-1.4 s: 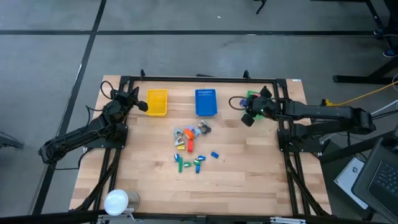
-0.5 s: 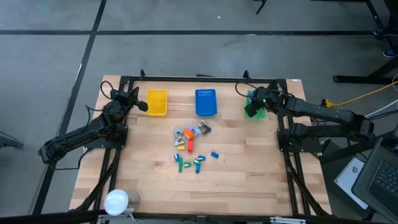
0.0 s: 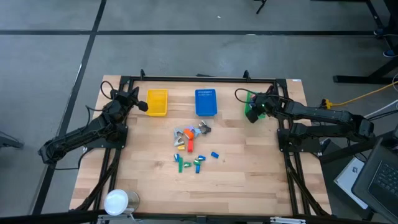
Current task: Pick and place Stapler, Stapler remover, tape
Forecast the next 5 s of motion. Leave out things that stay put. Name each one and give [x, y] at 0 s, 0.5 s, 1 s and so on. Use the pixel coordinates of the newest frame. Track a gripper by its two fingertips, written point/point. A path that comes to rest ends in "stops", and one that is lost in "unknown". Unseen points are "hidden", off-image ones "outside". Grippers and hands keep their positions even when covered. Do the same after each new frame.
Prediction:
robot's right gripper: [252, 105]/[255, 102] [251, 106]/[254, 102] [250, 106]/[253, 102] [250, 105]/[256, 98] [248, 102]/[253, 96] [244, 101]/[249, 94] [236, 104]/[240, 96] [223, 110]/[226, 102] [208, 120]/[209, 111] [200, 133]/[196, 125] [197, 142]/[192, 136]

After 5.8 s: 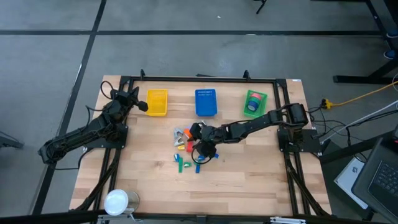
red tape roll: [190, 146] [192, 145] [193, 143] [195, 142] [212, 128] [229, 115] [242, 105] [249, 103] [254, 101] [253, 104] [252, 106]
robot's right gripper: [193, 146]/[188, 140] [191, 147]/[187, 142] [189, 144]/[188, 143] [195, 137]/[195, 136] [214, 123]/[214, 122] [232, 110]/[233, 109] [251, 103]/[252, 102] [263, 99]/[264, 99] [258, 100]/[259, 99] [258, 102]/[260, 101] [257, 105]/[260, 103]

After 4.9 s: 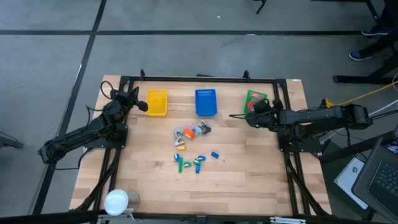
robot's right gripper: [257, 105]/[259, 103] [254, 105]/[261, 101] [242, 111]/[247, 106] [228, 124]/[229, 117] [225, 121]/[226, 114] [218, 126]/[218, 119] [205, 128]/[205, 121] [190, 134]/[191, 127] [190, 135]/[192, 129] stops

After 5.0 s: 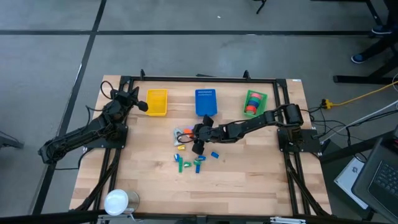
orange tape roll: [188, 133] [188, 132] [194, 126] [212, 115] [241, 104] [257, 104] [261, 104] [262, 105] hidden hidden [259, 110]
robot's right gripper: [191, 137]/[193, 131] [191, 135]/[193, 132] [195, 131]/[196, 127] [215, 120]/[217, 117] [242, 108]/[246, 106] [258, 108]/[262, 107] [263, 108]/[267, 107] [263, 107]/[267, 107] [261, 109]/[266, 109] [259, 109]/[267, 109] [258, 112]/[266, 113]

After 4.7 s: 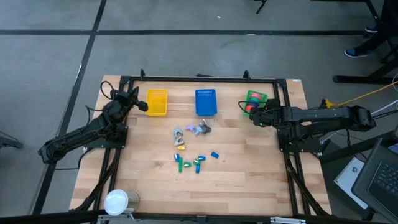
robot's right gripper: [259, 109]/[267, 109] [257, 115]/[265, 115] [234, 121]/[239, 116] [232, 144]/[229, 135] [235, 147]/[232, 139] [240, 149]/[237, 141] [246, 148]/[243, 139] [247, 141]/[245, 132] [248, 133]/[247, 125] stops

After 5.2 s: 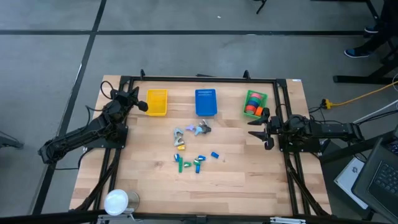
robot's left gripper: [138, 87]/[138, 87] [138, 87]/[138, 87] [138, 87]/[138, 87] [138, 87]/[138, 87] [138, 87]/[138, 87] [148, 93]/[148, 93] [153, 96]/[153, 96] [157, 100]/[157, 100] [170, 104]/[170, 104] [177, 102]/[177, 103] [177, 102]/[177, 102]

